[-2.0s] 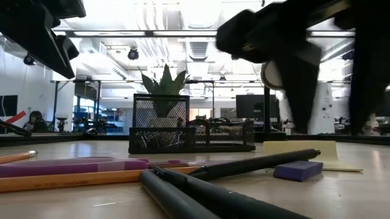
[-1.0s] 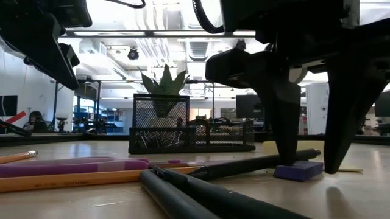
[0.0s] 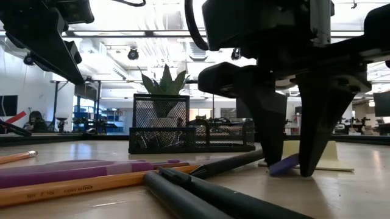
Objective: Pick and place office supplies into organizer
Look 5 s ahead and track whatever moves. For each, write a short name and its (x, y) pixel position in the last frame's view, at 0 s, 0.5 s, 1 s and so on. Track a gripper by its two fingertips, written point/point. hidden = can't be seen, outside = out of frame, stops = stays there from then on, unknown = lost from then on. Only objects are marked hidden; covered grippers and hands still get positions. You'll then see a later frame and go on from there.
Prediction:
purple eraser: (286, 164) (272, 152) (197, 115) (160, 113) (160, 127) (164, 132) stops
robot's left gripper: (80, 79)/(76, 72) (81, 79)/(76, 72) (83, 79)/(79, 72) (85, 77)/(81, 70) (87, 77)/(84, 70) (88, 77)/(85, 70) (87, 77)/(83, 70) (83, 70)/(78, 62) (85, 70)/(80, 61) (93, 66)/(89, 57) (88, 70)/(82, 59)
robot's right gripper: (297, 178)/(274, 173) (281, 161)/(280, 160) (179, 92)/(179, 92) (158, 122)/(158, 122) (157, 132)/(160, 131) (157, 118)/(165, 115) (156, 77)/(164, 79) outside/(171, 7) (196, 74)/(191, 79) (173, 135)/(171, 134) (71, 152)/(83, 147)

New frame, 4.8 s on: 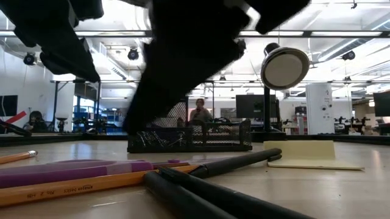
purple-handled scissors: (104, 170) (104, 170) (113, 169) (110, 139) (105, 102) (109, 66) (124, 43) (140, 80) (146, 85) (151, 91) (152, 92)
black pen: (235, 164) (235, 164) (244, 165) (247, 165) stops
robot's left gripper: (94, 76)/(90, 67) (86, 58)/(79, 47) (87, 65)/(81, 56) (78, 84)/(71, 79) (84, 54)/(79, 48) (84, 29)/(81, 20) (79, 15)/(76, 5) (75, 21)/(71, 11) (77, 27)/(73, 19) (84, 23)/(82, 15) (85, 24)/(82, 17)
robot's right gripper: (122, 133)/(124, 131) (60, 167)/(74, 160) (95, 191)/(99, 180) (107, 185)/(109, 183) (91, 136)/(95, 135) (90, 25)/(96, 26) (117, 27)/(122, 27) (133, 61)/(137, 61) (140, 79)/(145, 77) (136, 72)/(148, 69) (130, 45)/(145, 38)

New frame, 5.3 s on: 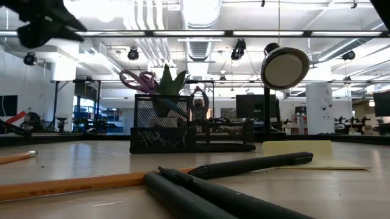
purple eraser: (168, 134) (168, 134) (168, 134) (171, 135) (173, 135) (176, 136) (184, 137) stops
purple-handled scissors: (152, 92) (152, 92) (152, 92) (154, 92) (156, 93) (158, 93) (162, 93) (160, 85) (152, 92) stops
black mesh organizer: (192, 127) (192, 127) (192, 127) (194, 127) (195, 127) (197, 127) (203, 127) stops
robot's left gripper: (84, 38)/(86, 31) (79, 66)/(81, 58) (94, 53)/(96, 49) (110, 71)/(111, 70) (121, 71)/(122, 71) (130, 59)/(131, 58) (133, 77)/(134, 76) (147, 58)/(148, 56) (129, 61)/(130, 59) (111, 75)/(111, 73) (88, 83)/(87, 81)
robot's right gripper: outside outside (169, 0)/(178, 2) (170, 0)/(178, 2) outside/(177, 1) outside outside (174, 3)/(180, 4) outside (213, 63)/(215, 64) (304, 98)/(296, 101)

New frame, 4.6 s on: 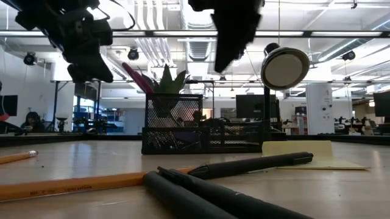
orange pencil with eraser tip: (13, 158) (13, 158) (13, 158) (13, 158) (13, 158) (13, 158) (15, 162) (16, 167) (11, 167) stops
robot's left gripper: (111, 76)/(110, 74) (80, 87)/(79, 84) (4, 84)/outside outside outside outside (32, 151)/(22, 151) (8, 99)/outside outside outside outside
robot's right gripper: (218, 70)/(219, 71) (296, 95)/(290, 99) (205, 63)/(216, 73) outside outside outside outside outside/(75, 26) (19, 82)/(49, 95) (26, 116)/(27, 117) (35, 139)/(35, 139)

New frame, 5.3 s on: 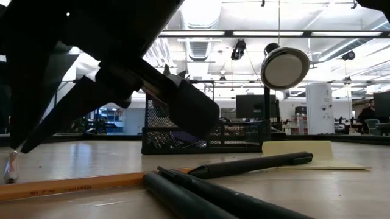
orange pencil with eraser tip: (12, 167) (12, 167) (10, 168) (8, 169) (9, 170) (29, 168) (39, 166) stops
robot's left gripper: outside outside outside outside outside outside outside (4, 112)/outside (55, 108)/(48, 110) (78, 123)/(50, 132) (90, 136)/(66, 145)
robot's right gripper: (23, 147)/(24, 147) (23, 160)/(24, 160) (3, 161)/(4, 161) (22, 172)/(23, 172) outside outside outside outside outside outside outside

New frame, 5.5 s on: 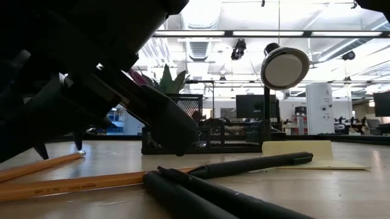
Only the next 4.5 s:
robot's left gripper: (79, 144)/(52, 152) (71, 144)/(44, 152) (88, 149)/(62, 156) (48, 157)/(17, 159) outside outside outside outside outside outside
robot's right gripper: outside outside outside outside outside outside outside outside (46, 152)/(46, 151) (38, 125)/(38, 125)

